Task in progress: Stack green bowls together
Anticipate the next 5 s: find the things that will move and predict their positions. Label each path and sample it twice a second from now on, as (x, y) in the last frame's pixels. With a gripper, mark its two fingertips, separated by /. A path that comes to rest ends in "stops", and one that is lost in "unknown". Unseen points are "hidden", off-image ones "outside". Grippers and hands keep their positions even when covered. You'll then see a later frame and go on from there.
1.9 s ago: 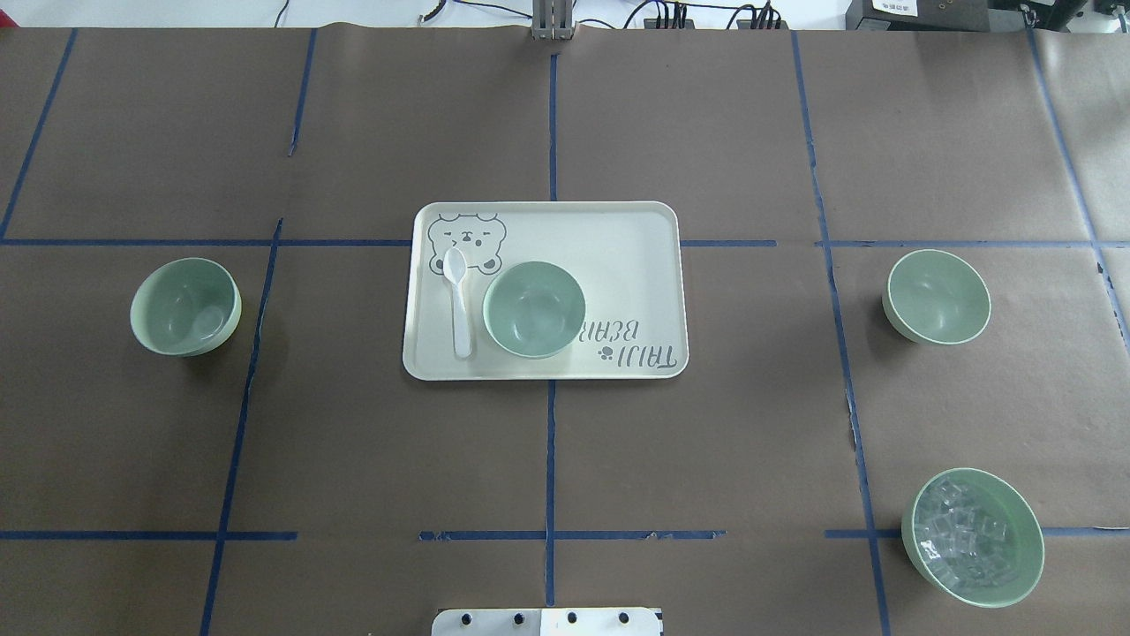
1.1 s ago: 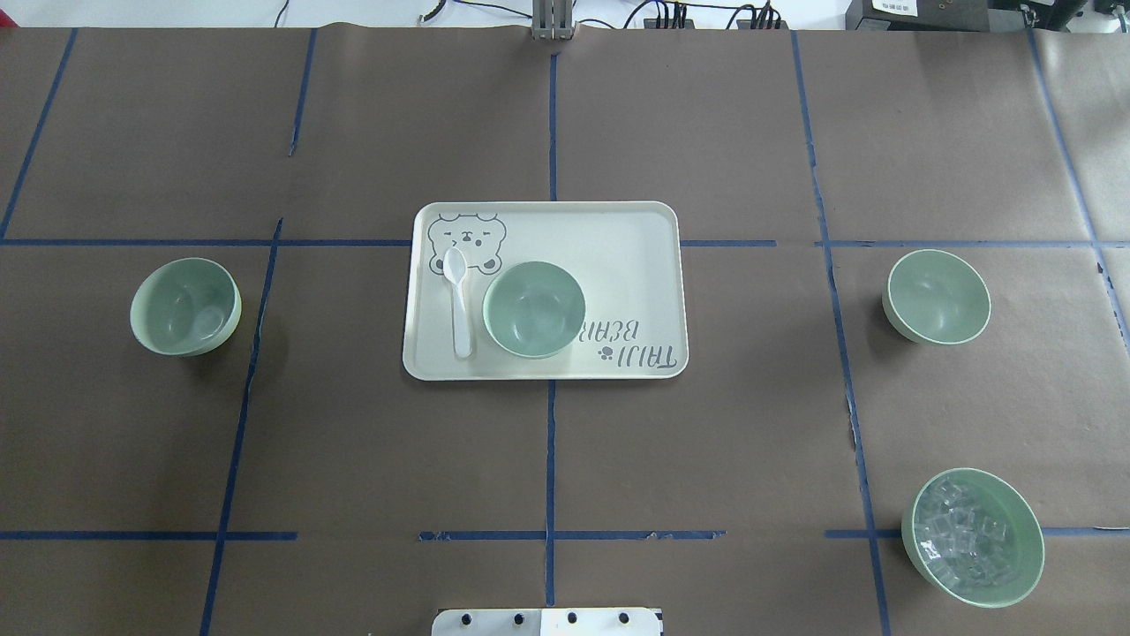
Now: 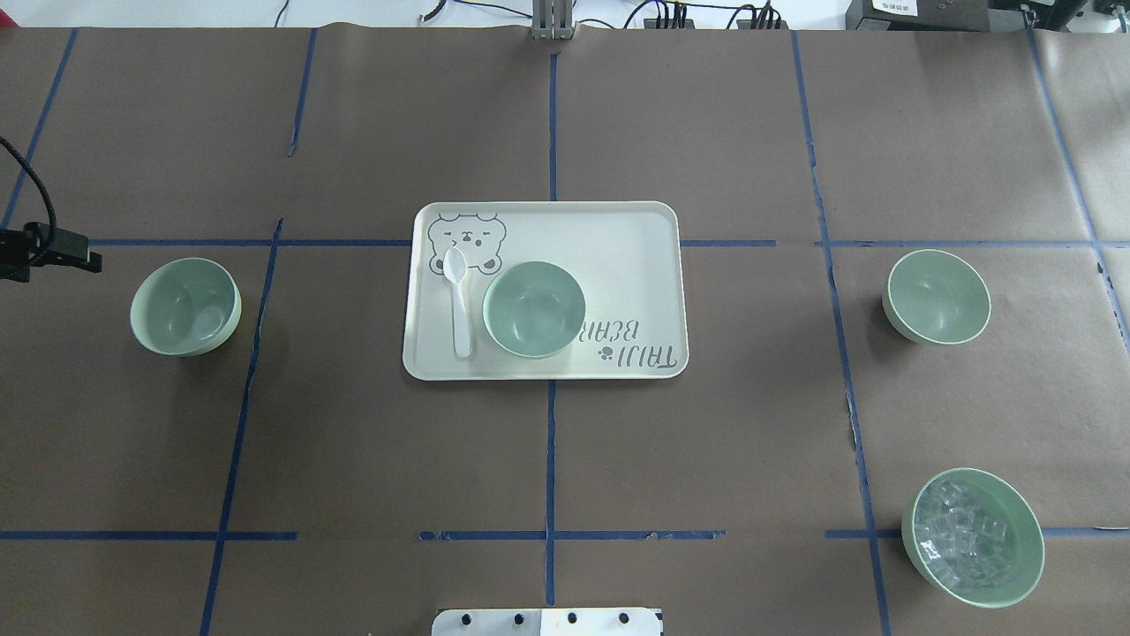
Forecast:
empty green bowl: (185, 306) (185, 306) (185, 306) (186, 306) (190, 310) (219, 281) (283, 201) (440, 212) (507, 245) (533, 276) (533, 306)
empty green bowl: (936, 297) (936, 297) (936, 297) (936, 297) (936, 297) (936, 297) (936, 297) (936, 302) (946, 271) (949, 240) (929, 216)
robot's left gripper: (29, 274)/(96, 265) (84, 305)/(149, 295) (114, 325)/(174, 315) (132, 329)/(165, 323) (151, 325)/(155, 325) (168, 269)/(171, 268) (250, 217)/(254, 215) (388, 244)/(391, 242) (478, 292)/(481, 290) (494, 311)/(497, 309) (464, 314)/(498, 292)
robot's right gripper: outside (1067, 269)/outside (986, 286)/(1049, 290) (959, 299)/(1020, 301) (954, 303)/(1016, 303) (956, 304)/(1018, 304) (958, 307)/(1006, 307) (970, 309)/(974, 309) (984, 273)/(987, 273) (986, 252)/(988, 253) (962, 227)/(965, 228)

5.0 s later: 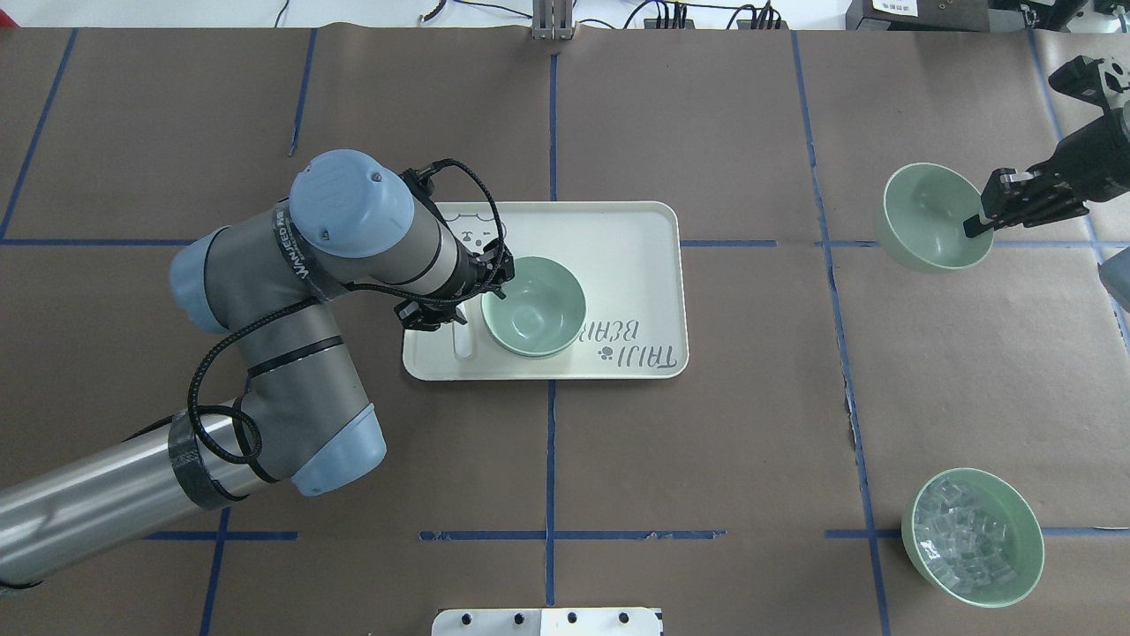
empty green bowl: (934, 217) (811, 173) (628, 247) (567, 284) (529, 284) (537, 299) stops
robot's left gripper: (465, 314)/(498, 292) (402, 282)/(465, 249) (295, 218)/(364, 196) (156, 177)/(230, 168) (68, 157)/(146, 154) (64, 157)/(142, 154) (61, 157)/(139, 155) outside/(54, 168) outside outside outside
robot's right gripper: (964, 230)/(967, 230) (853, 191)/(856, 192) (667, 262)/(670, 263) (588, 299)/(592, 300) (578, 295)/(582, 295) (569, 288)/(597, 294) (600, 248)/(668, 262) (770, 233)/(841, 229) (998, 221)/(1066, 204) outside outside

